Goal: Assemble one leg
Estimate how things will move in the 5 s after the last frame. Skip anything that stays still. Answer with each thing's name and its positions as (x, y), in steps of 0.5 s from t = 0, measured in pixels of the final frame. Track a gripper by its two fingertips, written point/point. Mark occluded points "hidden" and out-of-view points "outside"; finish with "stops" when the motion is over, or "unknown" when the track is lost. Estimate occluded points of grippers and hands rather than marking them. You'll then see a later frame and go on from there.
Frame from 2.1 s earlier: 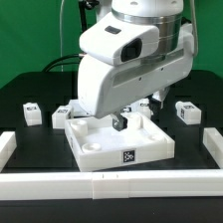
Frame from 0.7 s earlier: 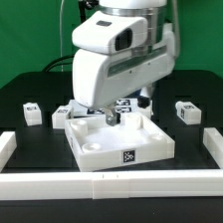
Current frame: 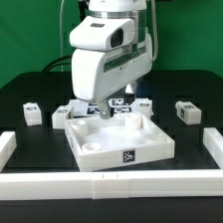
white square tabletop: (117, 140) (117, 140) (117, 140) (117, 140) (117, 140) (115, 140) (110, 141) (124, 144) (152, 149) (166, 151) (168, 152)
gripper: (108, 116)/(126, 104) (97, 117)/(101, 105) (101, 119)/(101, 108) (106, 128)/(102, 116) (104, 132)/(101, 120) (103, 127)/(102, 125) (102, 126)/(102, 125) (120, 129)/(119, 128) (141, 135)/(141, 134) (154, 135)/(154, 134) (156, 140)/(153, 130)

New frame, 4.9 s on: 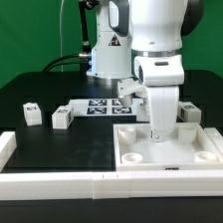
gripper: (156, 138)/(154, 132) (157, 142)/(152, 128) (156, 127)/(153, 115) (152, 117)/(153, 106) (147, 116)/(166, 107) (168, 110)/(197, 105) (178, 110)/(205, 105) (176, 105)/(203, 101) (173, 106)/(199, 101) (173, 111)/(199, 106) (170, 116)/(196, 111)

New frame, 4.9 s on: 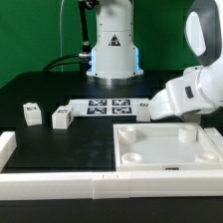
white table leg with tags: (189, 113) (188, 113) (190, 106) (191, 98) (192, 90) (186, 77) (190, 83) (192, 89) (205, 99) (215, 111) (218, 116)
gripper: (171, 116)/(196, 110) (177, 115)/(190, 112) (177, 110)/(188, 108) (182, 89)/(194, 87) (185, 95)/(197, 92) (177, 80)/(191, 79) (181, 85)/(196, 83) (183, 88)/(198, 86) (196, 102)/(212, 100) (205, 114)/(221, 111) (211, 121)/outside

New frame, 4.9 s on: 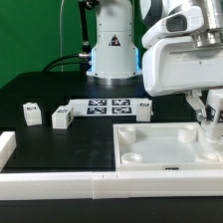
white table leg with tags: (218, 114) (219, 125) (217, 127) (213, 126) (212, 128) (208, 132) (206, 134) stops
gripper: (207, 118)/outside (212, 131)/outside (209, 131)/outside (204, 131)/(220, 129) (203, 130)/(219, 128) (199, 138)/(215, 136) (191, 140)/(221, 135) (189, 137)/outside (192, 126)/outside (189, 136)/outside (193, 136)/outside

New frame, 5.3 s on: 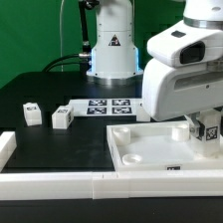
white square tabletop: (165, 152) (169, 151) stops
white table leg with tags: (206, 134) (210, 134) (211, 134) (210, 135) (209, 135) (209, 135) (210, 135) (211, 136) (211, 137) stops
gripper: (200, 134)/(218, 129) (202, 134)/(220, 131) (201, 132)/(221, 135) (202, 131)/(219, 137) (191, 130)/outside (192, 138)/outside (193, 141)/(220, 129) (200, 138)/(214, 132) (200, 136)/(220, 136) (203, 133)/(221, 140) (194, 131)/outside

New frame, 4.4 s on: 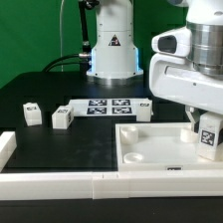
gripper: (202, 134)/(221, 139) (197, 131)/outside (188, 138)/outside (196, 141)/outside (202, 141)/(221, 133) (202, 138)/(220, 136) (203, 137)/(221, 142) (204, 135)/outside (192, 135)/outside (196, 138)/outside (197, 143)/outside

